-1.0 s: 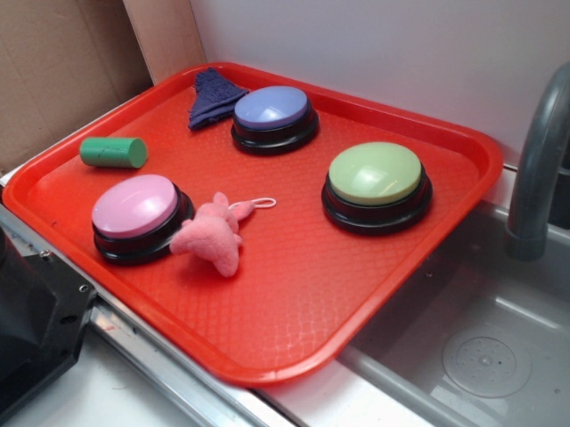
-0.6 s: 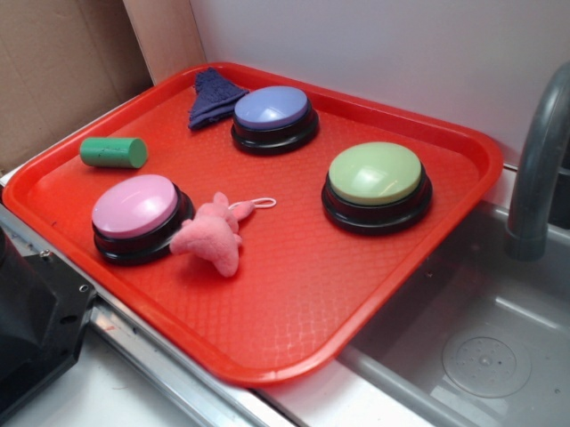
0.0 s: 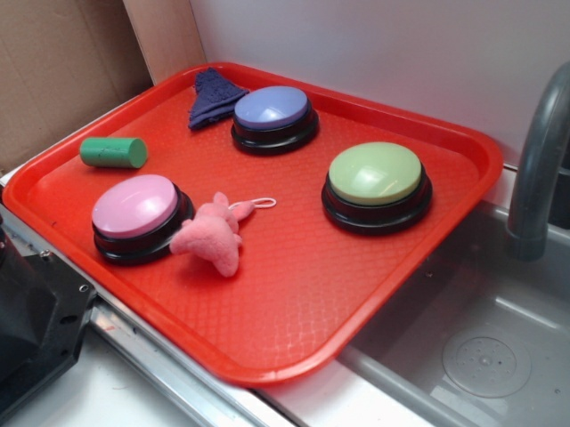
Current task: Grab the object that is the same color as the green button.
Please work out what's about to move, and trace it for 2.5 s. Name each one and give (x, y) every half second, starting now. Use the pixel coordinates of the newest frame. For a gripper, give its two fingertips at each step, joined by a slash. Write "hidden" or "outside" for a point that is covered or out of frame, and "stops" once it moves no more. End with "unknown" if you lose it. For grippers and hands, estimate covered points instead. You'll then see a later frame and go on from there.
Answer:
robot's right gripper: outside (12, 9)/(0, 45) (85, 79)/(68, 117) (118, 115)/(102, 153) (116, 138)/(96, 171) (123, 144)/(112, 172)

